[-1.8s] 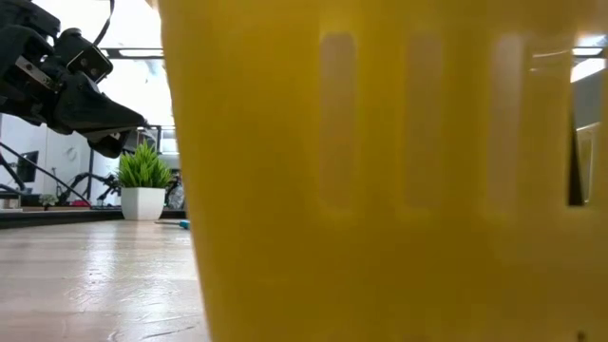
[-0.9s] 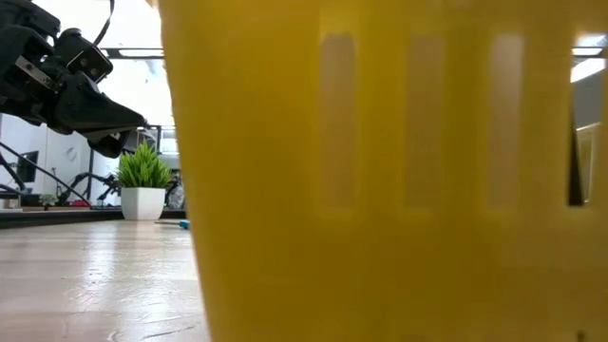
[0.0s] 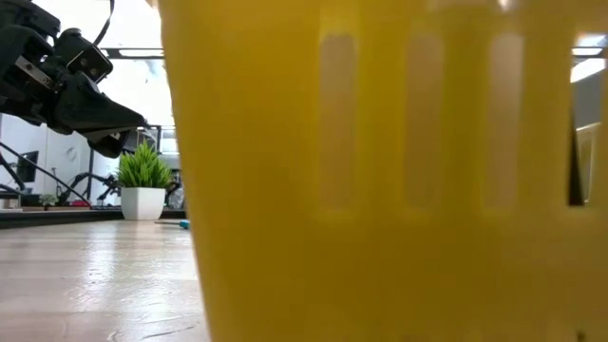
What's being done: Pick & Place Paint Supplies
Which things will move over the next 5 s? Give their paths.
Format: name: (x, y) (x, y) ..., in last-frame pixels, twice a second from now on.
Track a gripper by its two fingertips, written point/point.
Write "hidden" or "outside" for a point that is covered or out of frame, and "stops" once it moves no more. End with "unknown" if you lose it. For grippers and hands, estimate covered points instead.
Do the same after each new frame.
robot's right gripper: (426, 241)/(425, 240) (428, 242)/(428, 242) (412, 200)/(412, 200) (461, 136)/(462, 136) (554, 91)/(555, 91) outside outside outside outside outside outside

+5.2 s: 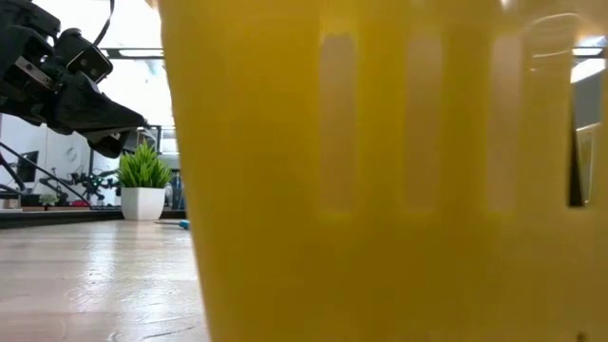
robot's right gripper: outside outside (495, 116)/(502, 116) (427, 127)/(431, 129) (366, 124)/(370, 126) (314, 171)/(320, 172) (297, 231)/(306, 230) (300, 246)/(309, 244) (307, 246)/(308, 245) (307, 243)/(307, 243) (304, 209)/(304, 209)

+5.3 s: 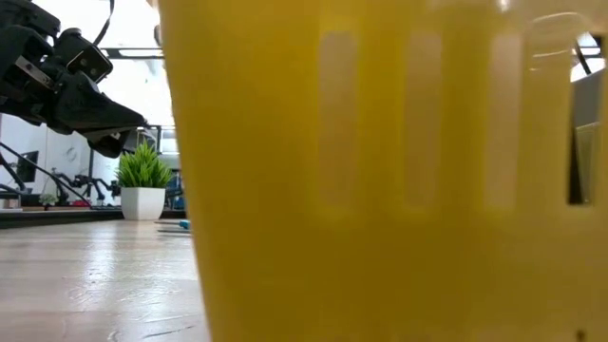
robot's right gripper: (308, 175)/(309, 175) (368, 104)/(368, 104) (476, 38)/(476, 38) outside outside outside outside outside outside outside outside

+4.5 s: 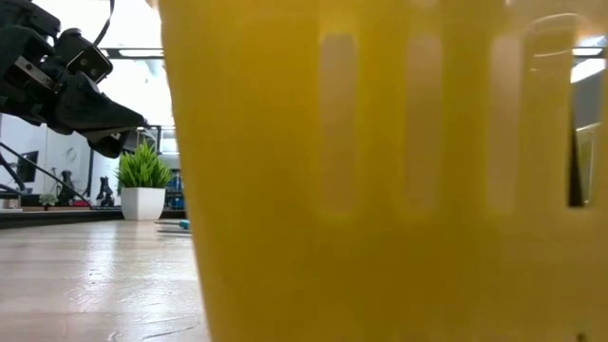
robot's right gripper: outside outside outside outside outside outside (497, 98)/(501, 101) (367, 135)/(374, 138) (326, 202)/(333, 202) (313, 229)/(320, 229) (307, 233)/(315, 234)

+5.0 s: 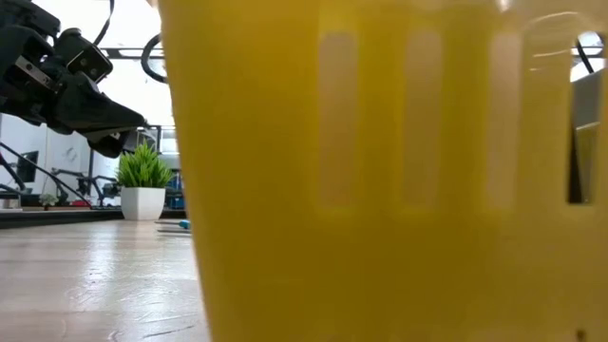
robot's right gripper: (307, 233)/(315, 234) (312, 247)/(320, 247) (328, 244)/(335, 241) (329, 229)/(337, 227) (331, 211)/(344, 213) (339, 232)/(351, 233) (347, 250)/(359, 250) (355, 251)/(359, 251) (357, 250)/(357, 250) (341, 197)/(342, 198) (370, 124)/(370, 124)

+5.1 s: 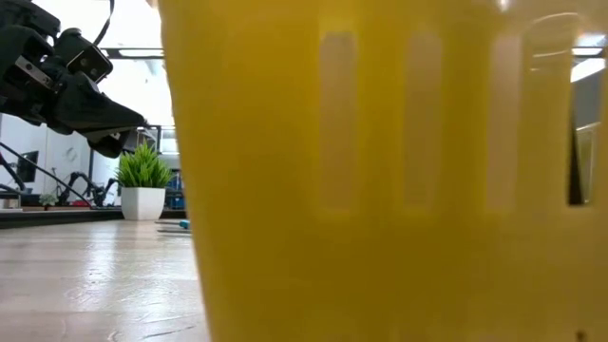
robot's right gripper: (377, 114)/(377, 115) (458, 92)/(458, 92) outside outside outside outside outside outside (578, 74)/(585, 77) (416, 98)/(420, 100) (343, 122)/(346, 125)

